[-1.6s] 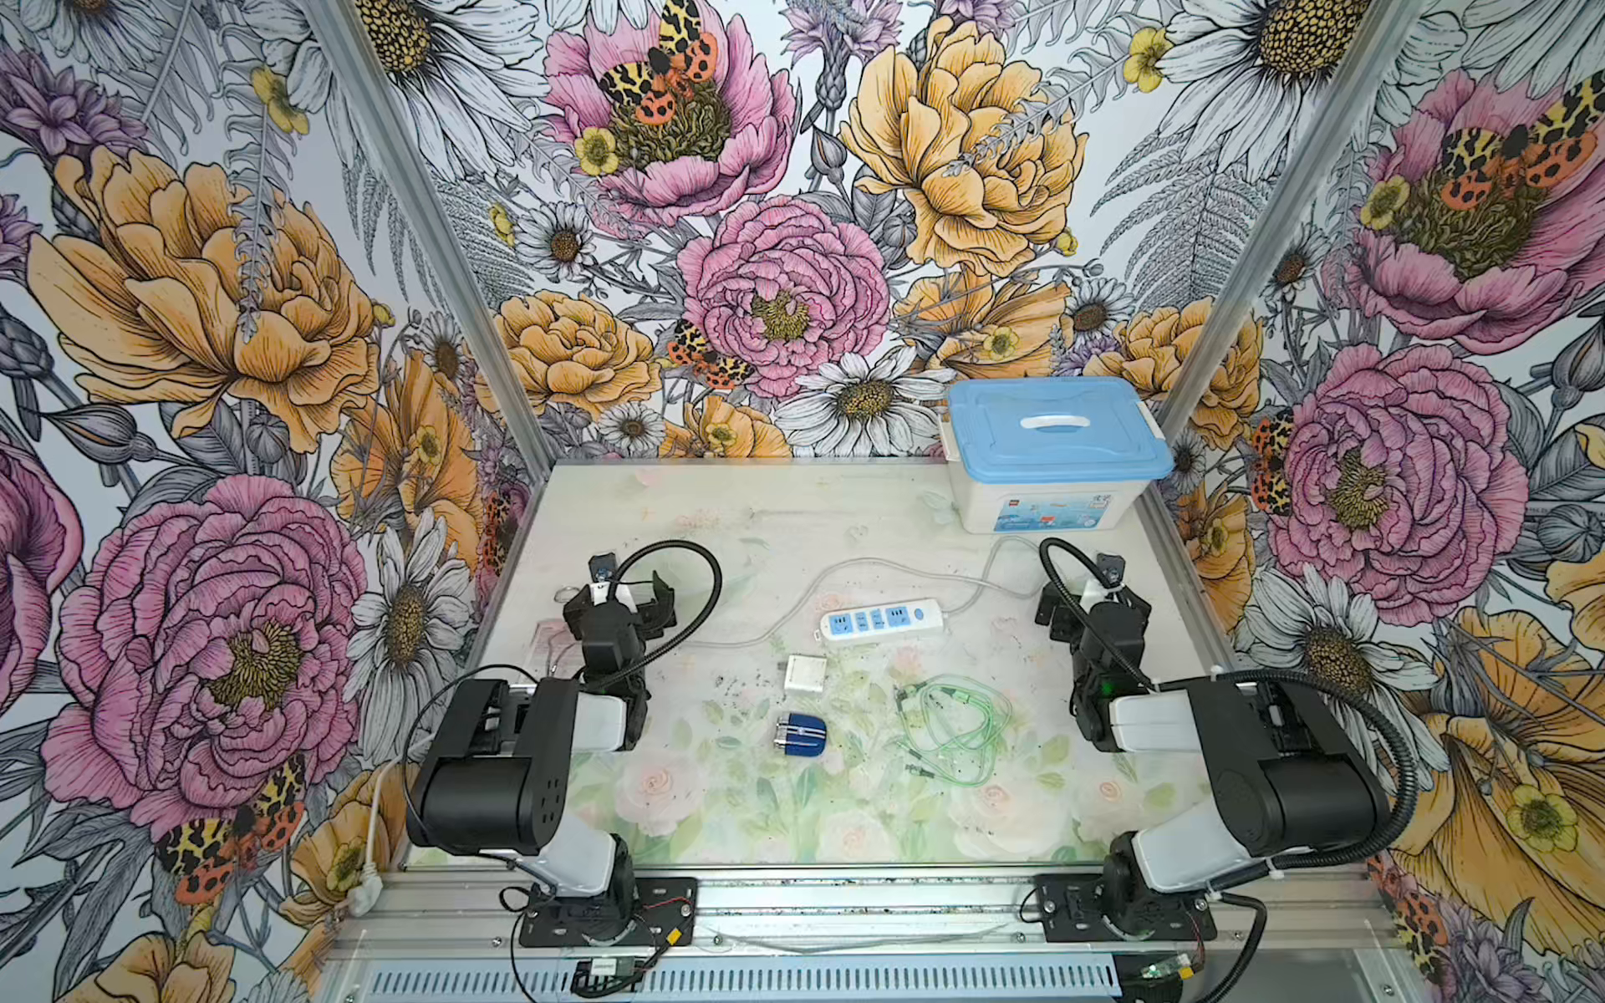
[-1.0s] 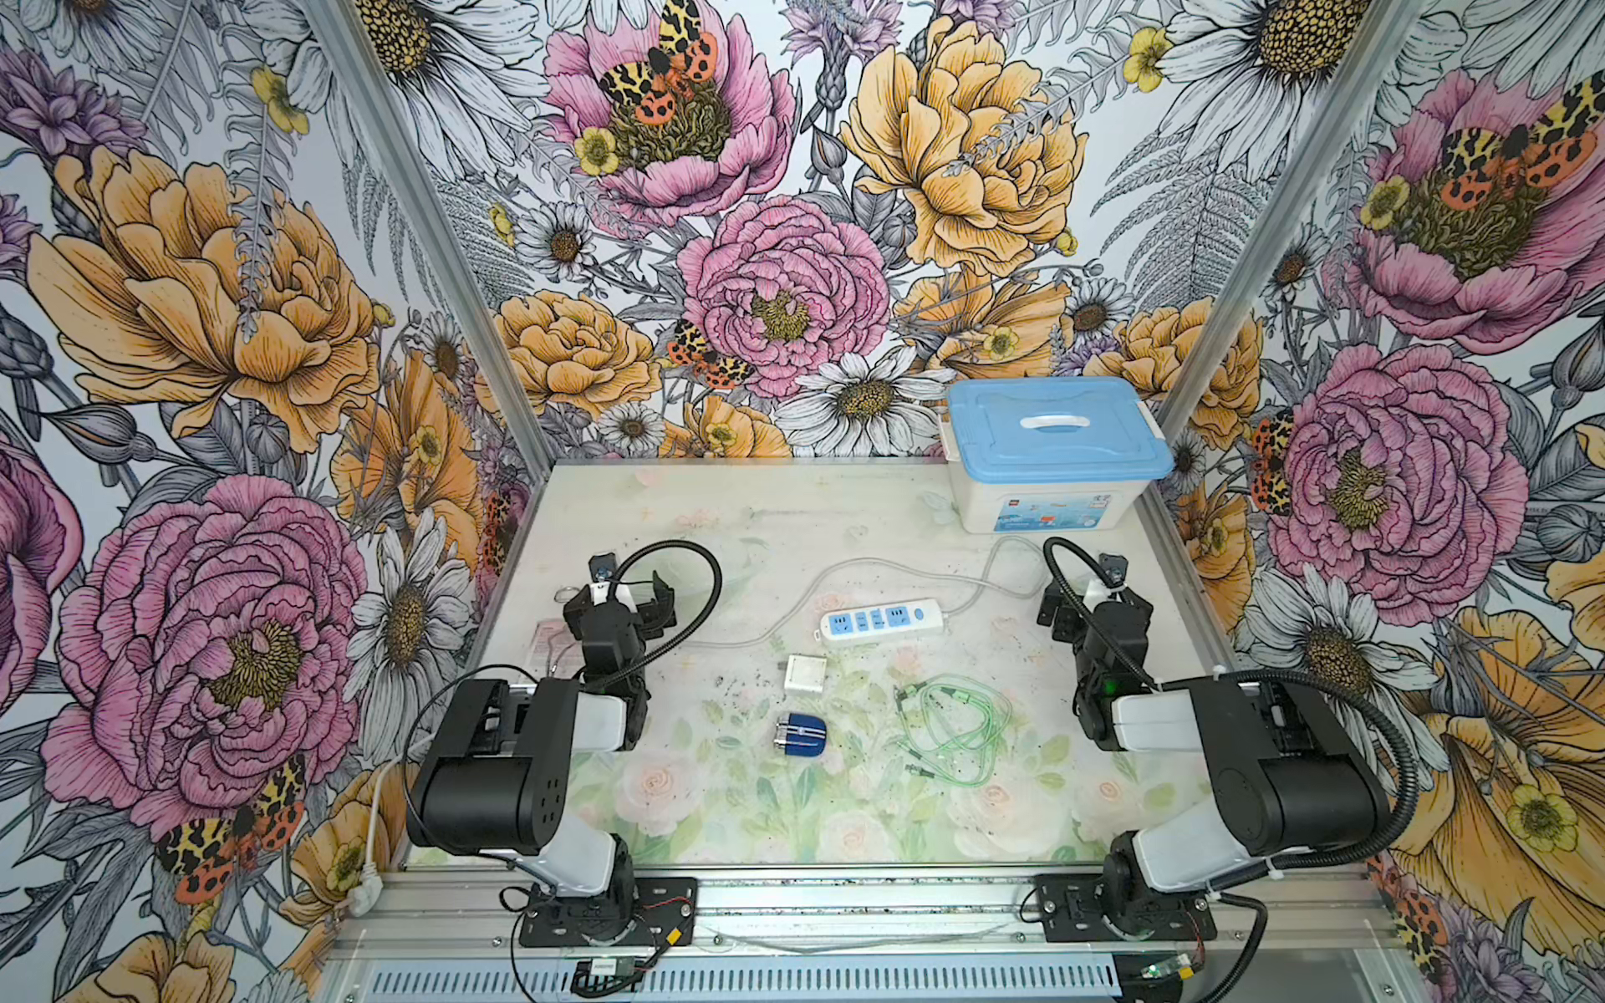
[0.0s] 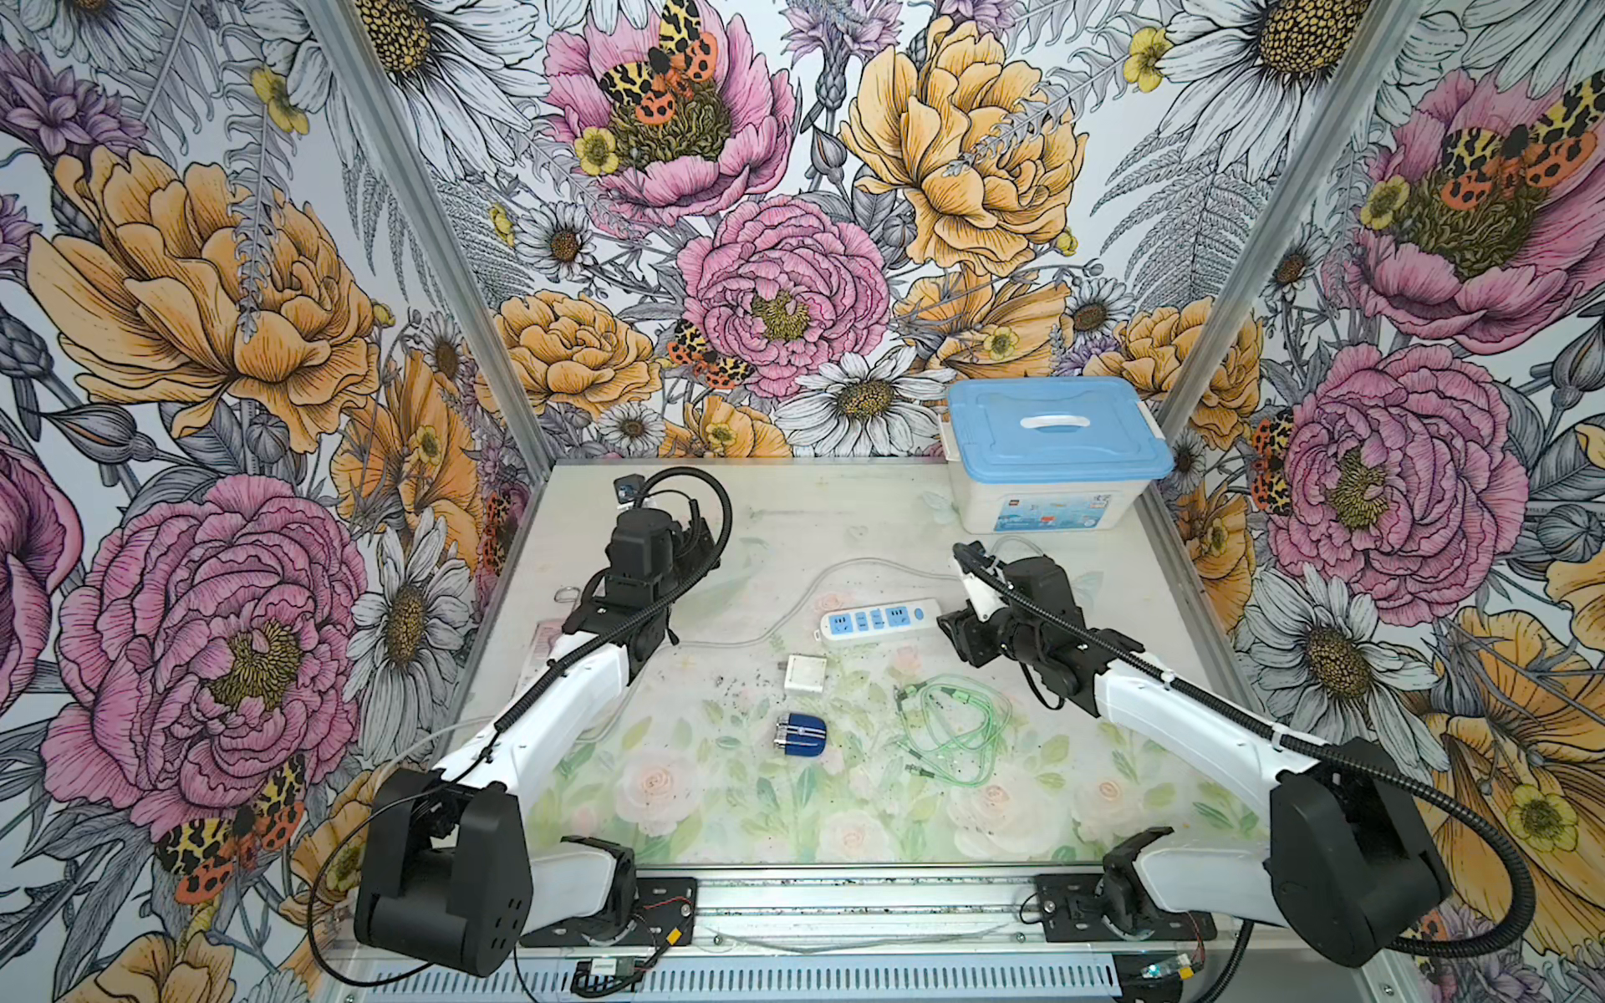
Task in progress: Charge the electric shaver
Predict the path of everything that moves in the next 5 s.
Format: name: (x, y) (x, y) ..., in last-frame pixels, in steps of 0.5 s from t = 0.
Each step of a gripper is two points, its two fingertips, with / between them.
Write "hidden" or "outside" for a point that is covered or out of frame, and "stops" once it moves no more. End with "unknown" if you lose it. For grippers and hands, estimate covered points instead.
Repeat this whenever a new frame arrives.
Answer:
robot's left gripper: (643, 538)/(700, 522) (661, 537)/(721, 536) (664, 542)/(723, 541) (664, 542)/(723, 541) (664, 541)/(723, 541) (682, 555)/(737, 555) (813, 591)/(831, 595) (858, 584)/(866, 588) (866, 590)/(869, 592) stops
robot's right gripper: (941, 620)/(970, 605) (918, 697)/(943, 672) (918, 691)/(940, 663) (910, 686)/(929, 659) (901, 676)/(911, 661) (897, 653)/(899, 651) (879, 617)/(881, 615) (865, 614)/(866, 612) (871, 606)/(872, 604) (873, 608)/(876, 603) (883, 608)/(891, 594)

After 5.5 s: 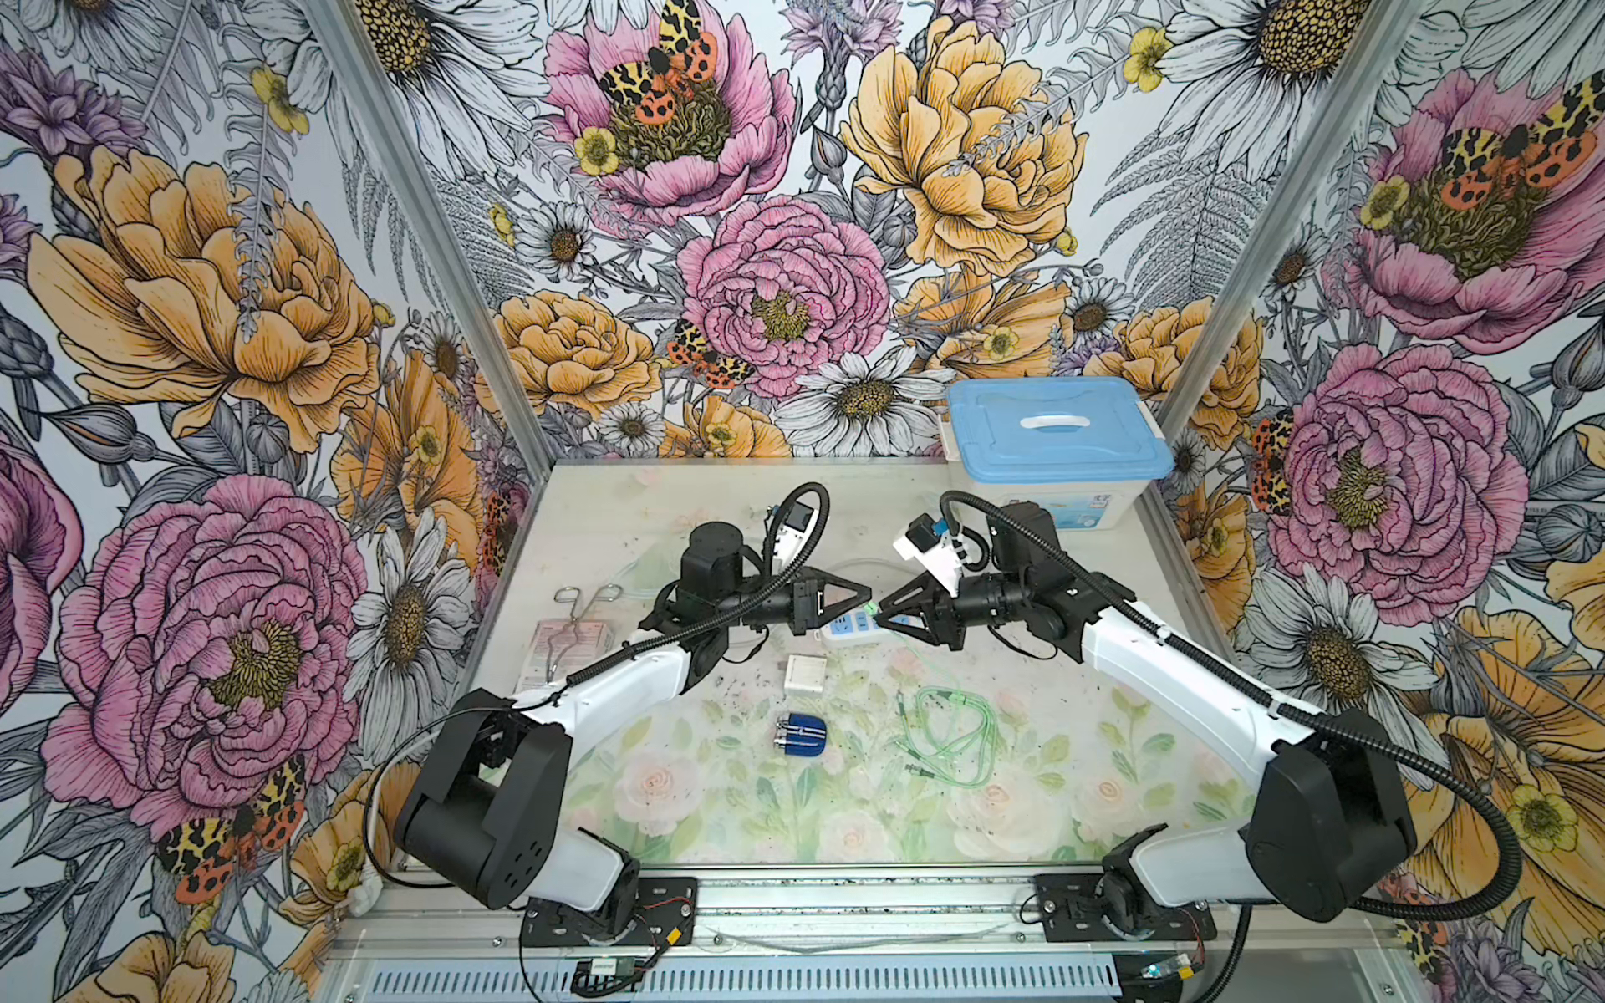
robot's left gripper: (869, 593)/(871, 594) (878, 594)/(879, 595) (878, 599)/(879, 600) (877, 599)/(878, 600) (837, 585)/(854, 596) (786, 592)/(827, 637) (788, 616)/(801, 675) (805, 627)/(811, 684) (806, 648)/(807, 701) (797, 650)/(799, 697) (807, 660)/(808, 703)
robot's right gripper: (878, 619)/(883, 606) (874, 622)/(877, 614) (874, 619)/(877, 610) (875, 617)/(876, 613) (876, 613)/(877, 610) (897, 637)/(900, 635) (906, 646)/(908, 643) (902, 632)/(905, 630) stops

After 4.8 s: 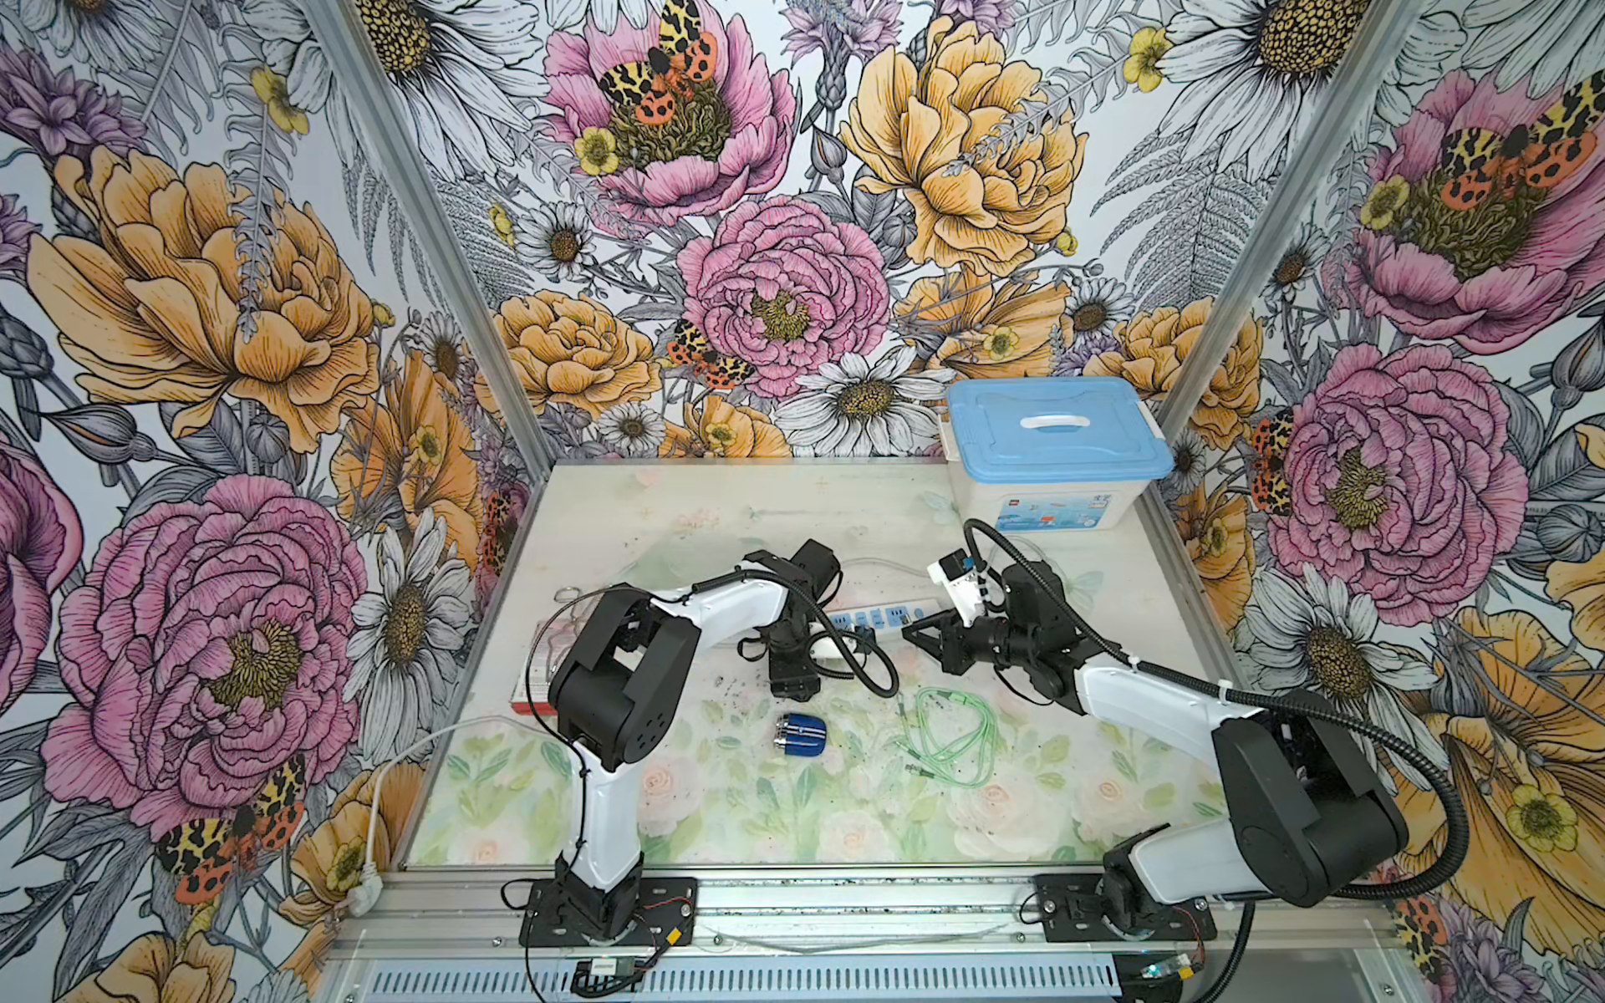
robot's right gripper: (906, 631)/(909, 629) (910, 635)/(913, 633) (913, 634)/(915, 633) (911, 643)/(914, 641) (867, 688)/(868, 686) (858, 706)/(859, 705) stops

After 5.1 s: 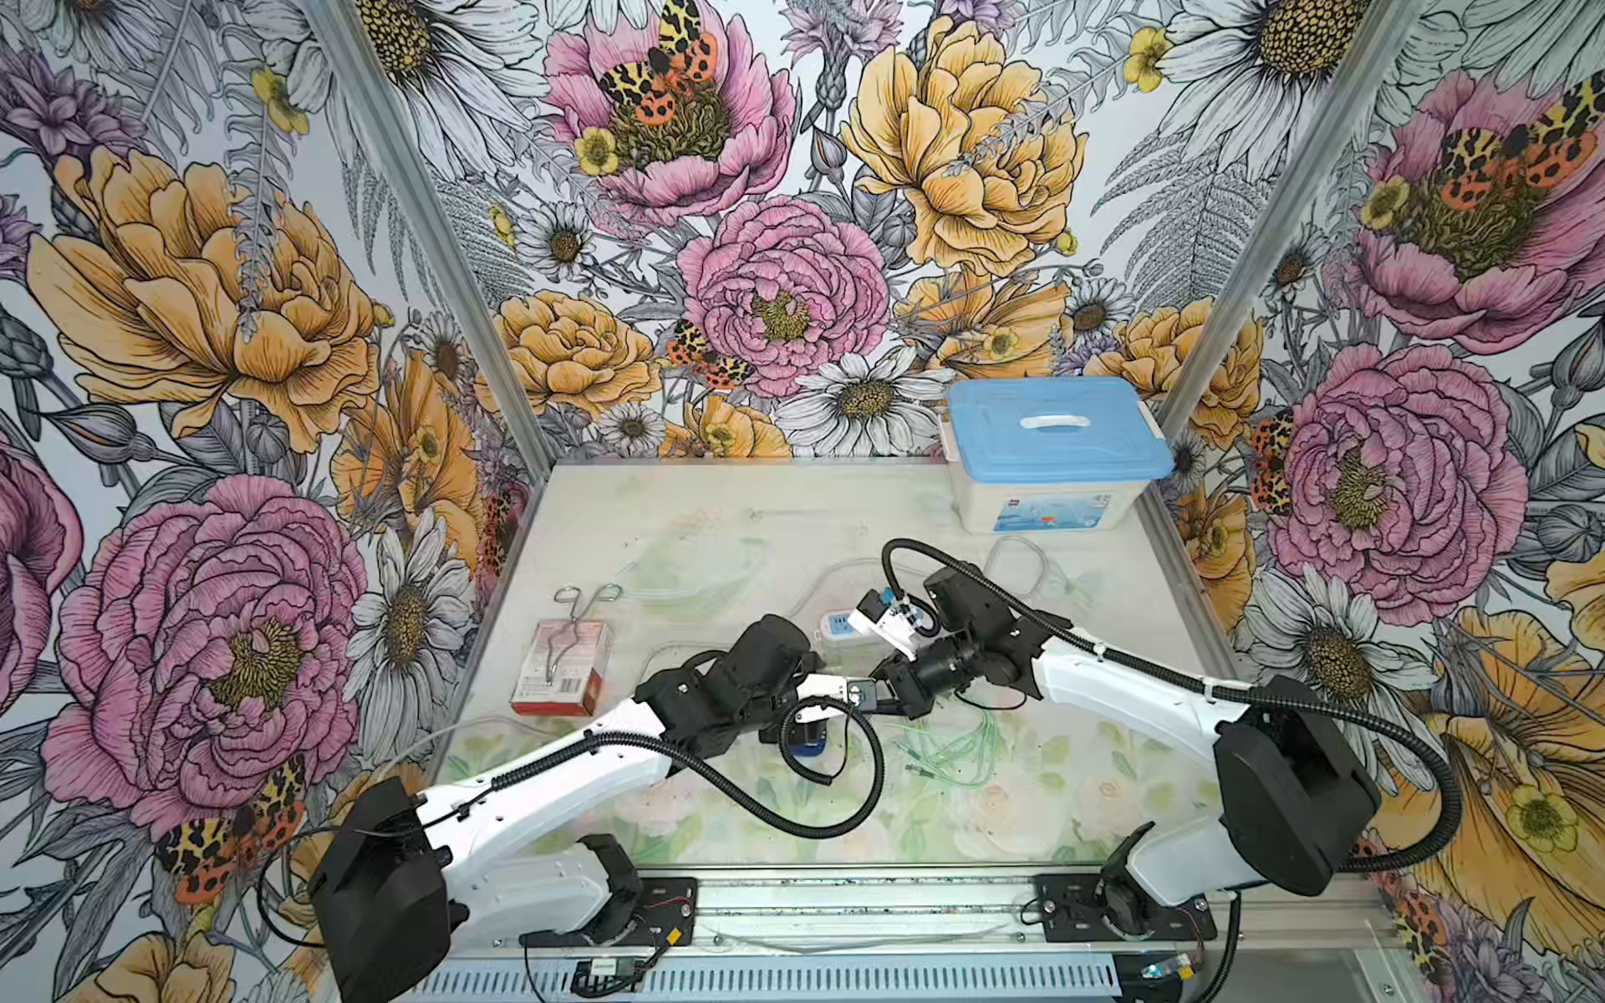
robot's left gripper: (823, 668)/(825, 710) (821, 674)/(822, 716) (830, 706)/(821, 748) (836, 717)/(822, 759) (843, 728)/(825, 768) (849, 738)/(828, 777) (849, 738)/(832, 779) (848, 687)/(854, 729) (801, 667)/(816, 704) (841, 628)/(861, 662) (868, 626)/(888, 662)
robot's right gripper: (849, 708)/(851, 707) (847, 715)/(848, 713) (852, 746)/(853, 745) (855, 759)/(856, 758) (860, 774)/(861, 773) (860, 778)/(861, 777) (860, 774)/(861, 772) (888, 703)/(893, 697) (926, 656)/(942, 646) (883, 666)/(906, 653) (870, 649)/(893, 638)

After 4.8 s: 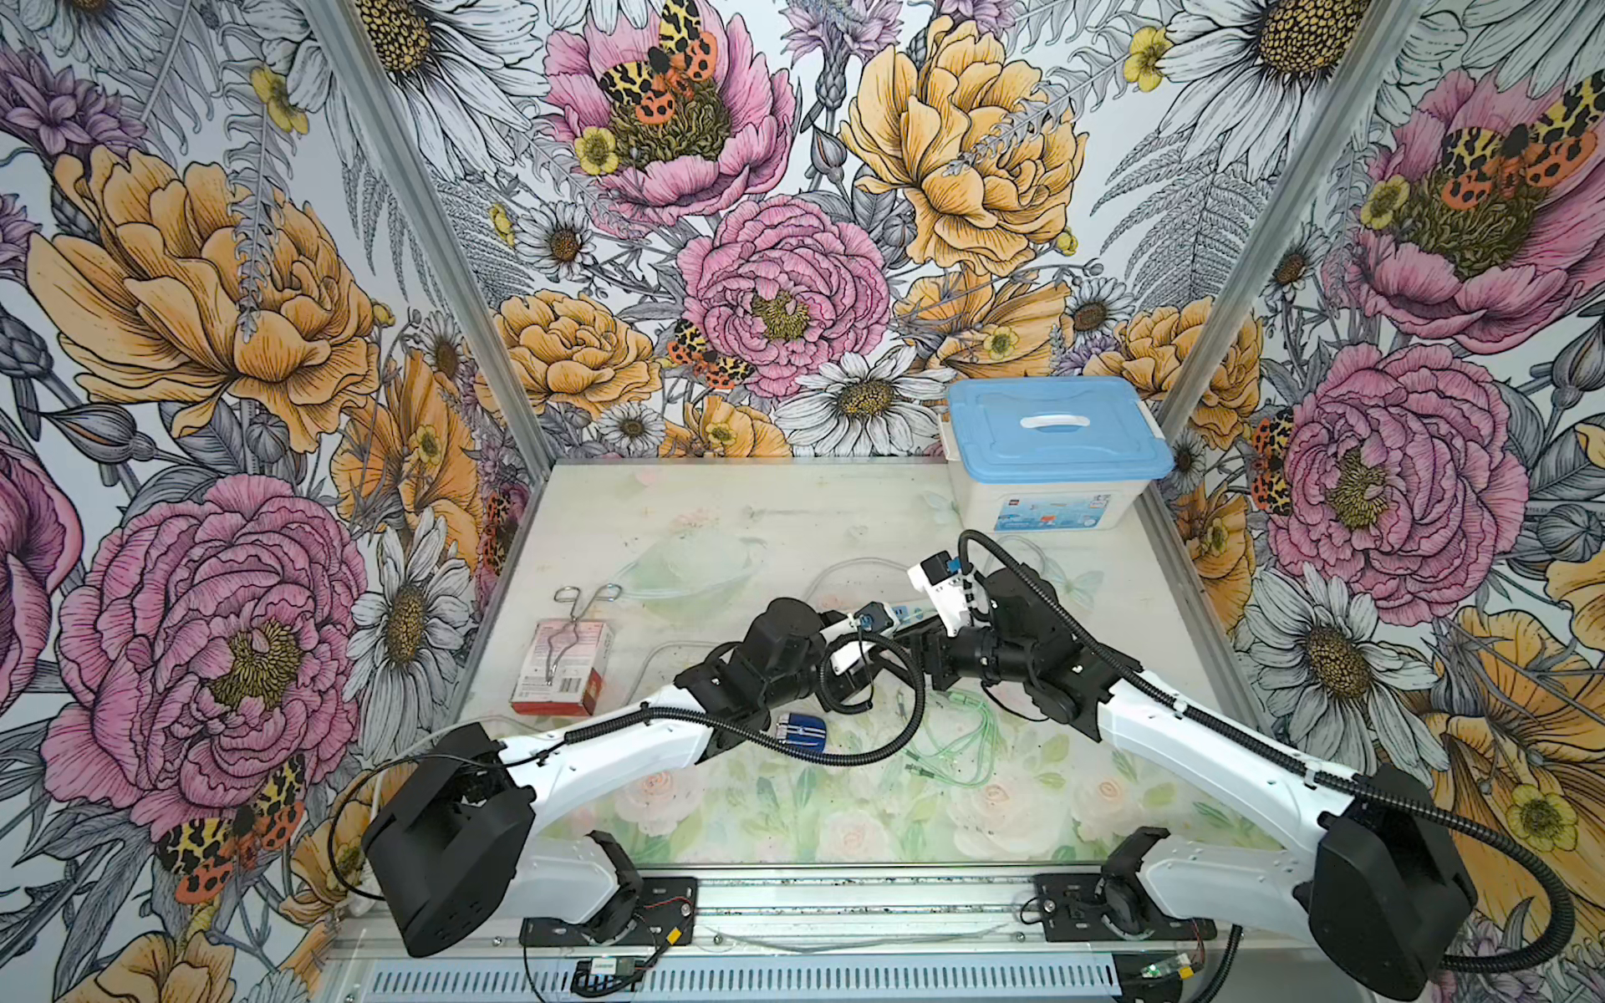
robot's left gripper: (864, 626)/(885, 661) (871, 627)/(890, 662) (809, 558)/(860, 609) (677, 544)/(742, 550) (651, 552)/(718, 548) stops
robot's right gripper: (871, 652)/(896, 639) (872, 643)/(880, 640) (881, 629)/(896, 625) (908, 606)/(925, 603) (905, 603)/(922, 600) (902, 602)/(919, 599) (894, 601)/(912, 598) (896, 602)/(913, 599) (898, 605)/(916, 602) (894, 605)/(912, 602) (883, 592)/(900, 588)

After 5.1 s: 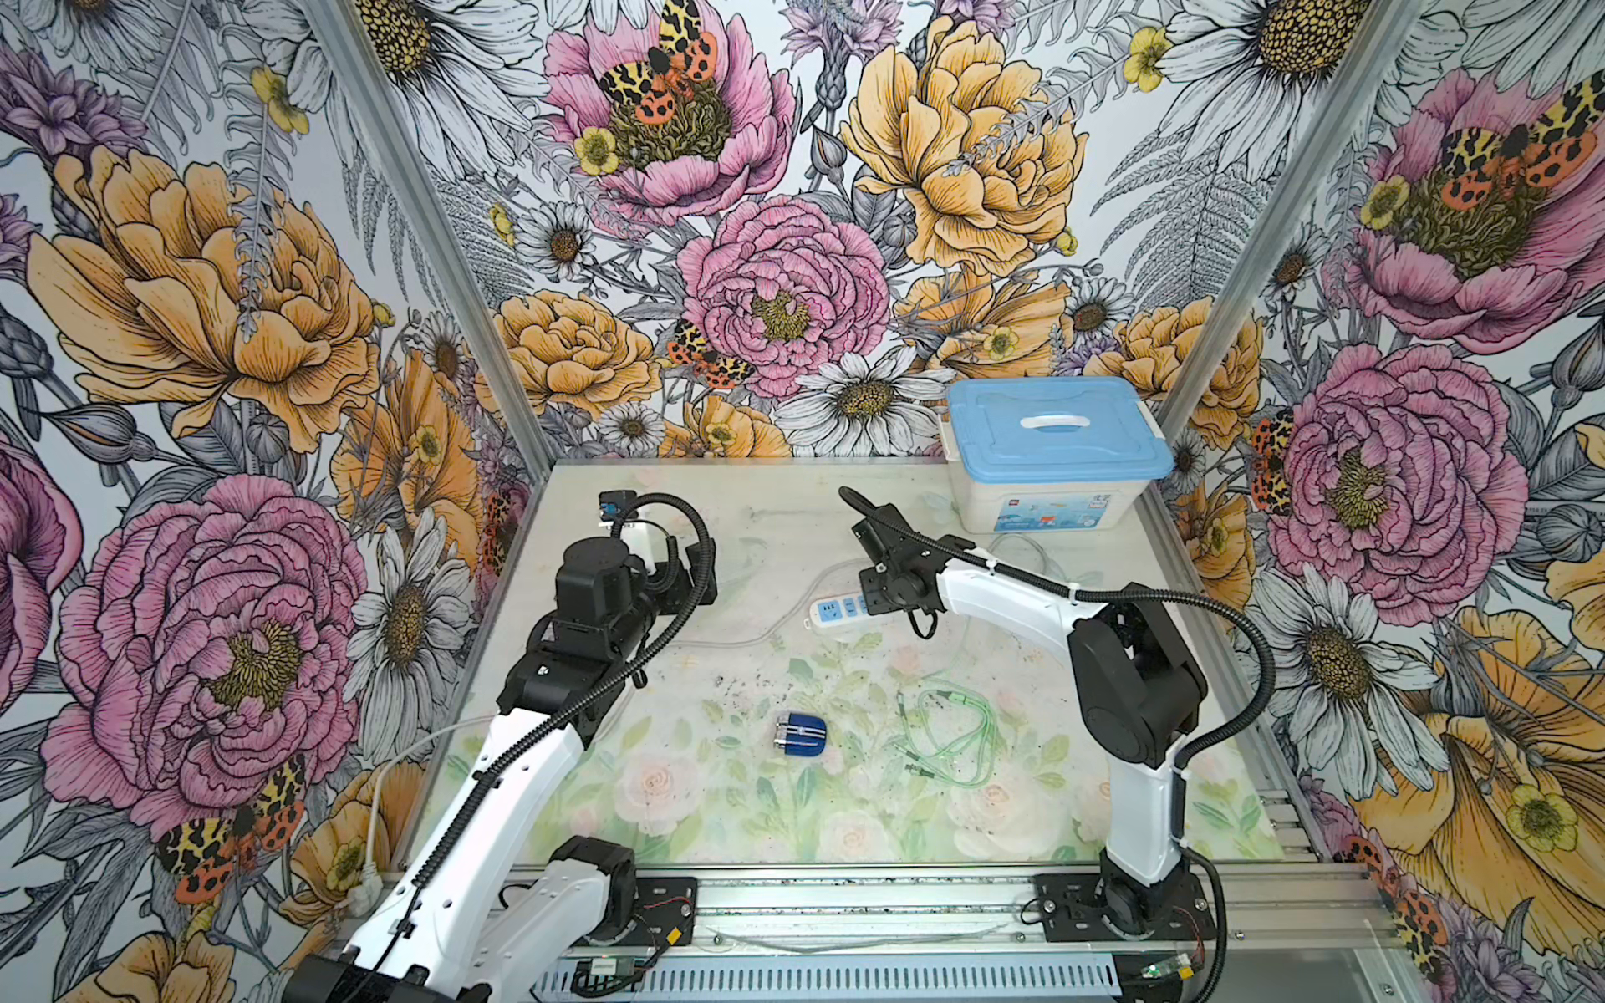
robot's left gripper: (642, 549)/(711, 544) (639, 548)/(709, 543) (635, 542)/(706, 537) (636, 542)/(706, 538) (651, 552)/(718, 548) (651, 560)/(720, 564) (663, 565)/(730, 569) (664, 570)/(731, 574) (668, 572)/(734, 575) (690, 583)/(753, 586) (698, 582)/(759, 585)
robot's right gripper: (882, 592)/(900, 588) (882, 592)/(900, 588) (885, 619)/(924, 607) (871, 630)/(901, 620) (835, 666)/(846, 658) (878, 754)/(890, 738) (901, 771)/(914, 758) (920, 780)/(932, 770) (924, 778)/(930, 774) (906, 734)/(907, 734) (924, 779)/(936, 771)

